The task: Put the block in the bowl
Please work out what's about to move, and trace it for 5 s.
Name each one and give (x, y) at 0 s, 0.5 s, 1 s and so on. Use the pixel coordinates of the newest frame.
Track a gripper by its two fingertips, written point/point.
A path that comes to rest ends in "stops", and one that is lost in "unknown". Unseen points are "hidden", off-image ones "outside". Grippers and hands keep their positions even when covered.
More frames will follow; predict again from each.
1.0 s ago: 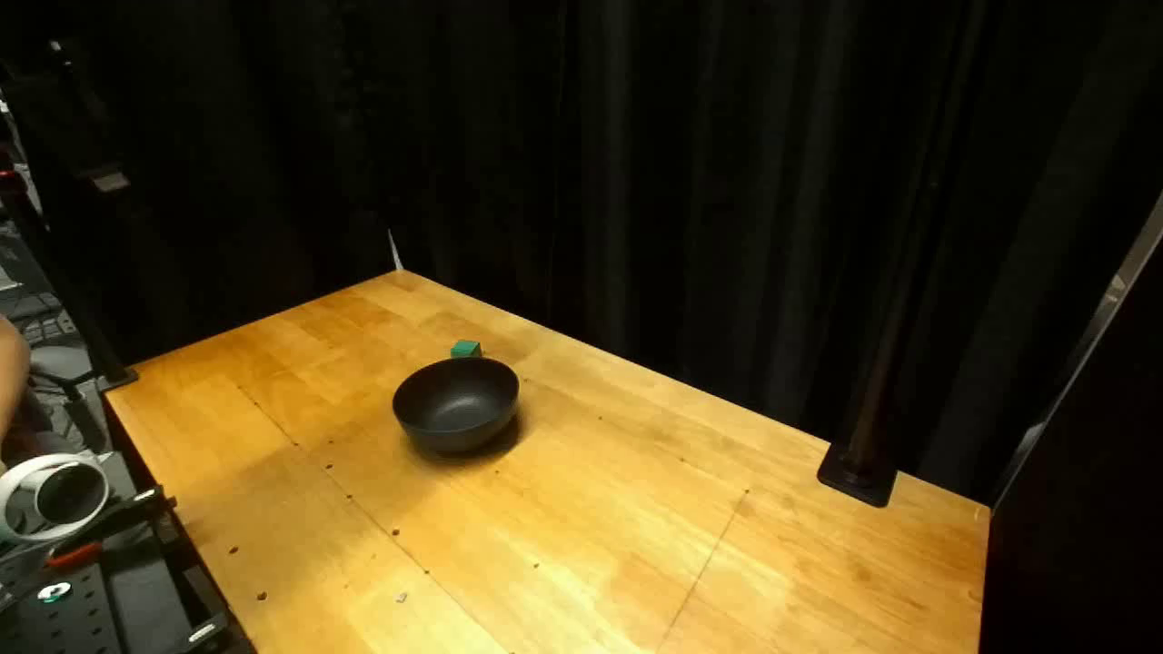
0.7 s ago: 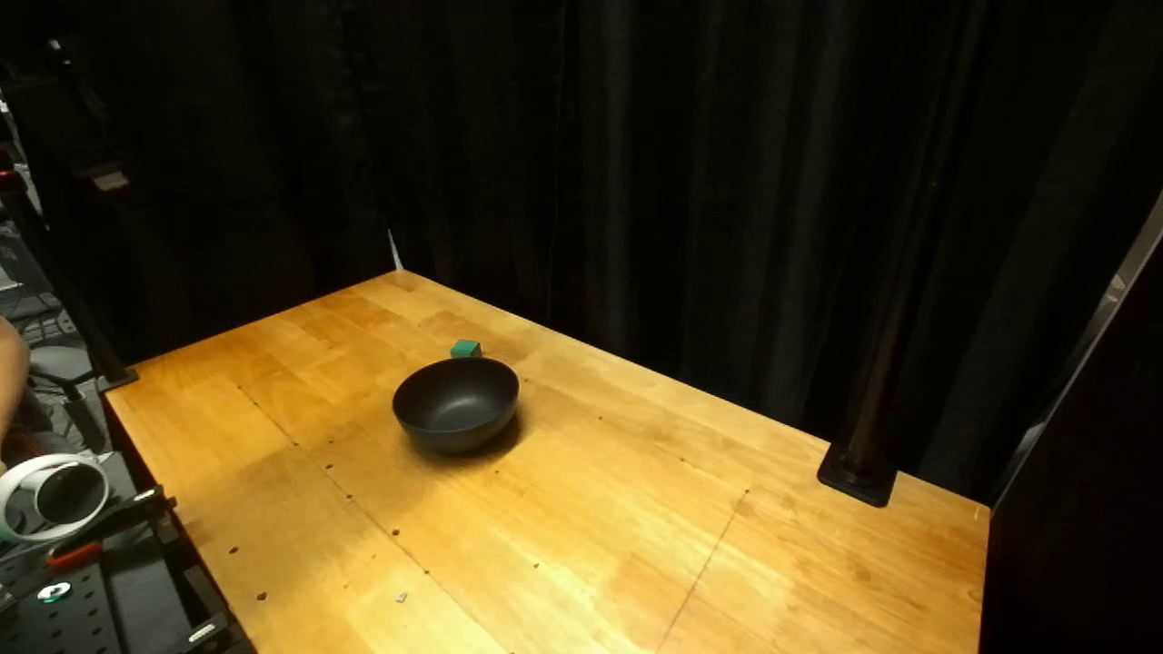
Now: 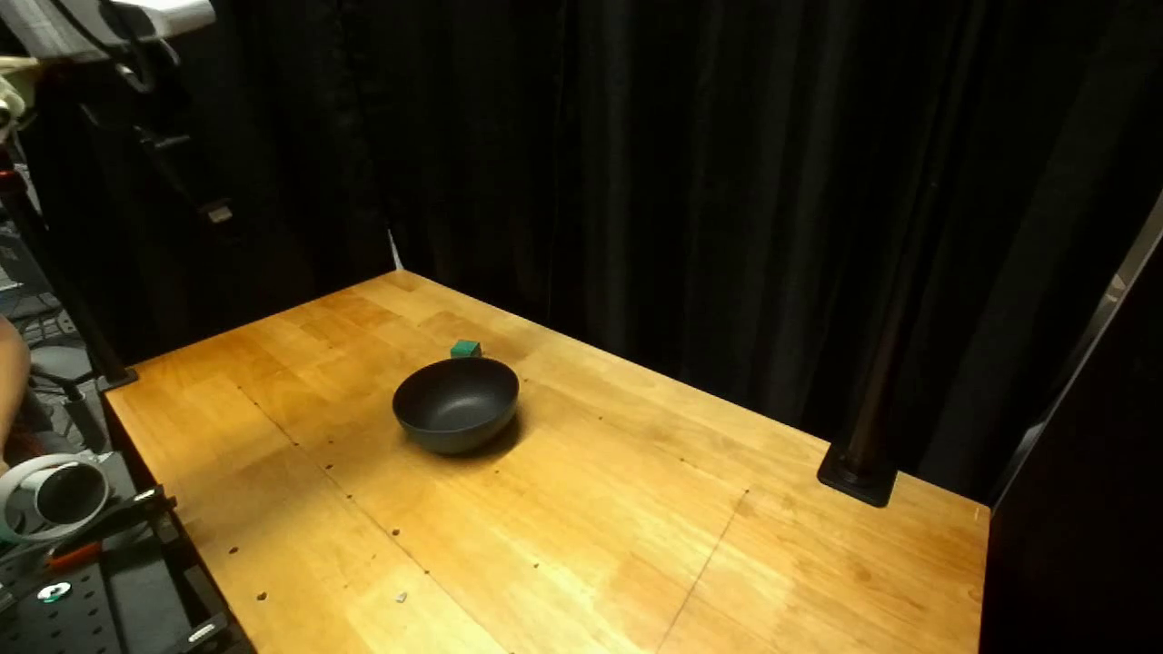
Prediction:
green block: (467, 352) (467, 352) (467, 352) (467, 352) (467, 352) (467, 352) (467, 352) (474, 349) (476, 349) (478, 350) (477, 321)
gripper: (239, 238)/(217, 215) (306, 266)/(276, 246) (366, 302)/(339, 282) (424, 325)/(400, 309) (468, 331)/(446, 318) (486, 347)/(467, 332) (483, 357)/(465, 339) (471, 364)/(454, 346) (479, 357)/(464, 343) (476, 356)/(468, 348) (479, 328)/(472, 319)

